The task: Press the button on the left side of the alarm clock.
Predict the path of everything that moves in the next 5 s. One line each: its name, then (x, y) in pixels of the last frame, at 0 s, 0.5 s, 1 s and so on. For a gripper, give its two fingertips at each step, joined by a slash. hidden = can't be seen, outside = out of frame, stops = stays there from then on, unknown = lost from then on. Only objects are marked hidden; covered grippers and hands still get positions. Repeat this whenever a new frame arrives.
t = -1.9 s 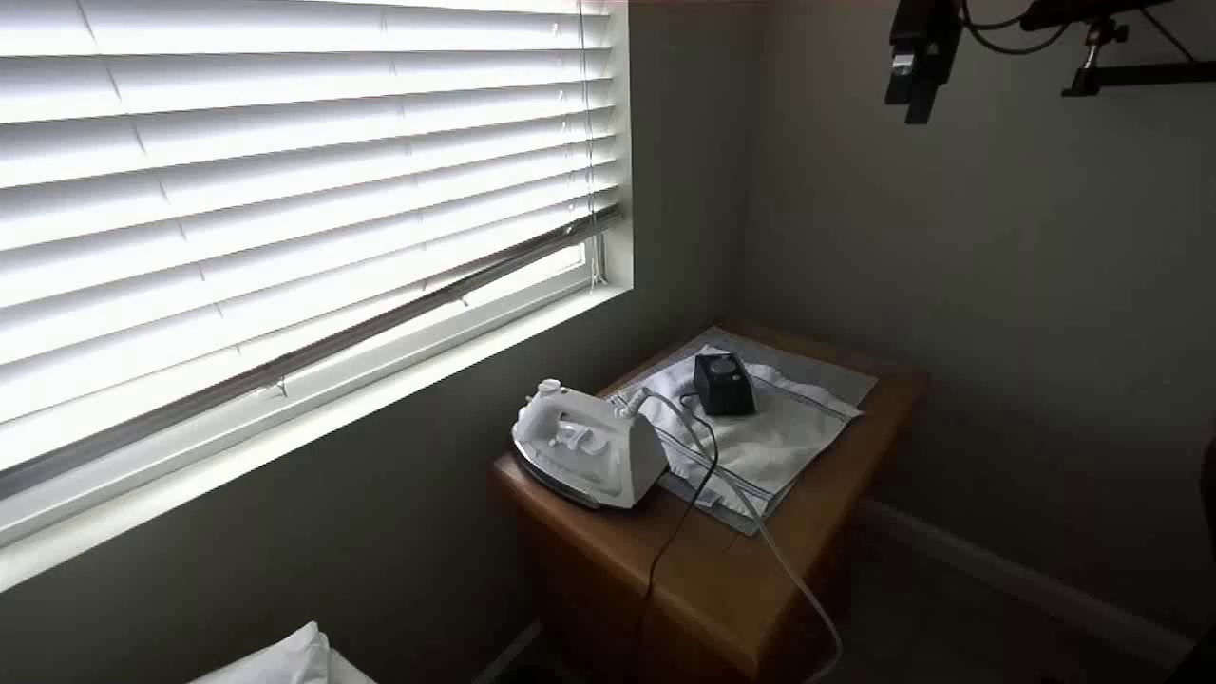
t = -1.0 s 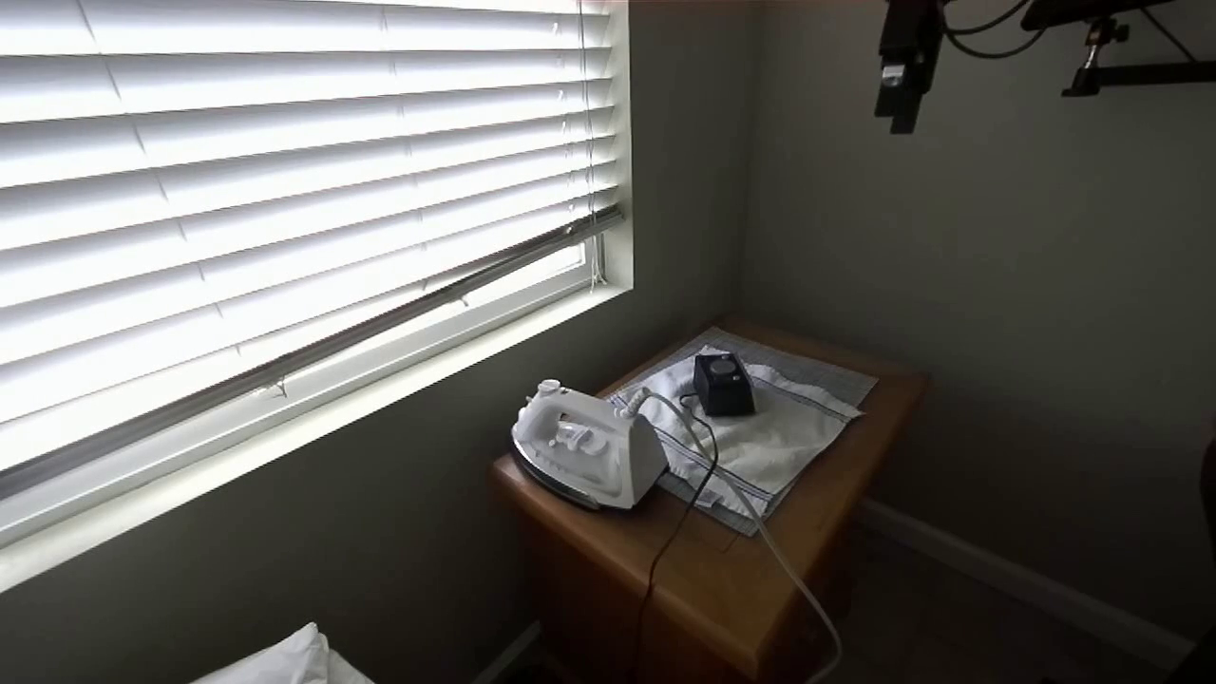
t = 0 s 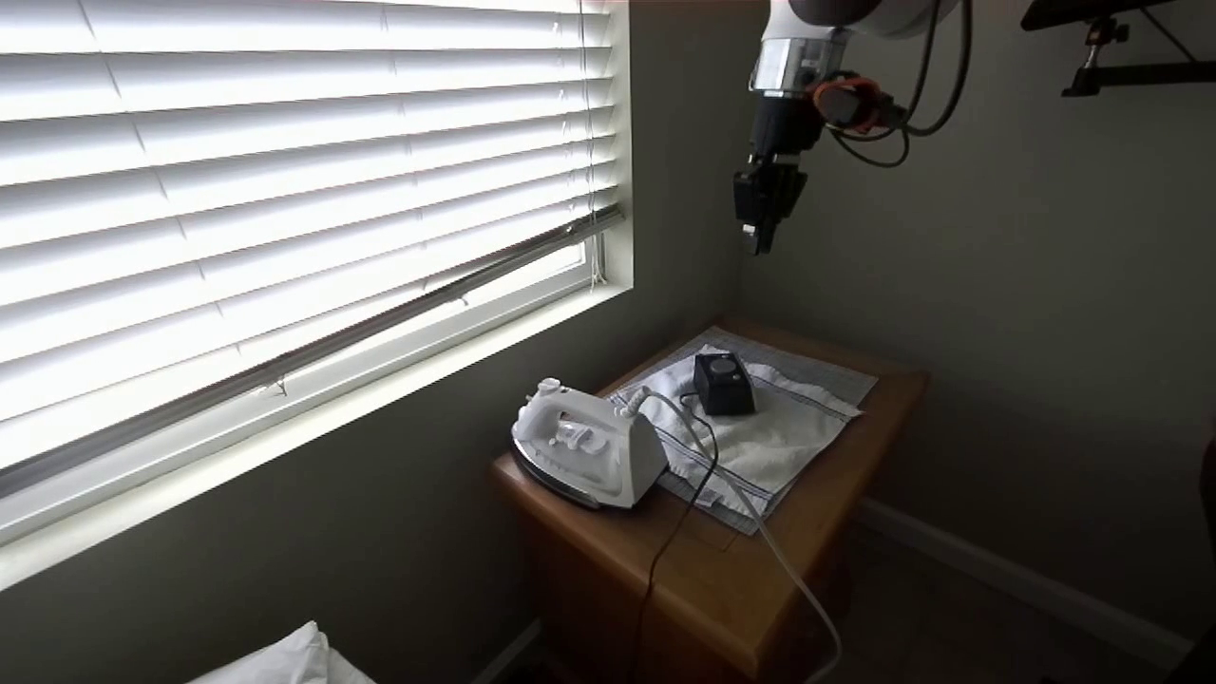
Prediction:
gripper: (761, 252)/(750, 254) (753, 279)/(753, 279) (752, 279)/(752, 279) (748, 317)/(748, 317) (739, 344)/(738, 344) (734, 354)/(733, 354) (738, 361)/(738, 361) (734, 367)/(734, 367) stops

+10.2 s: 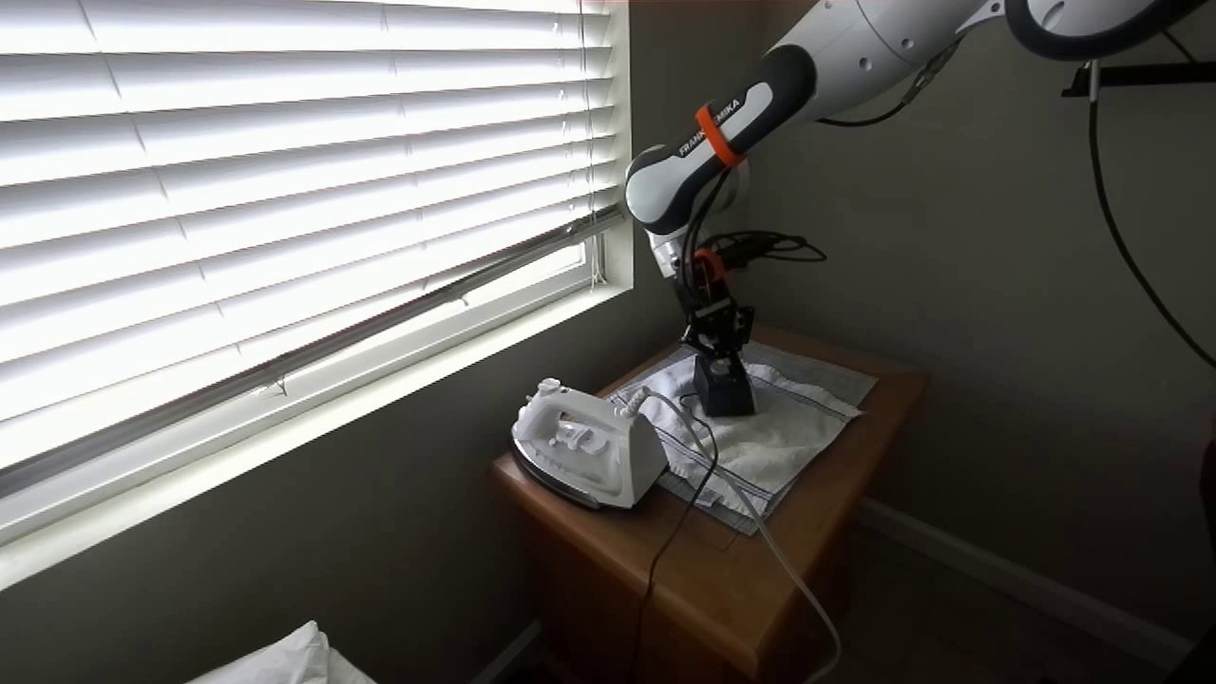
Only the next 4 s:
gripper: (740, 378)/(739, 378) (740, 378)/(740, 378) (741, 378)/(740, 379) (740, 377)/(740, 377) (751, 366)/(751, 366) (764, 333)/(764, 333) (781, 281)/(766, 287) (803, 245)/(792, 253) (812, 232)/(812, 239)

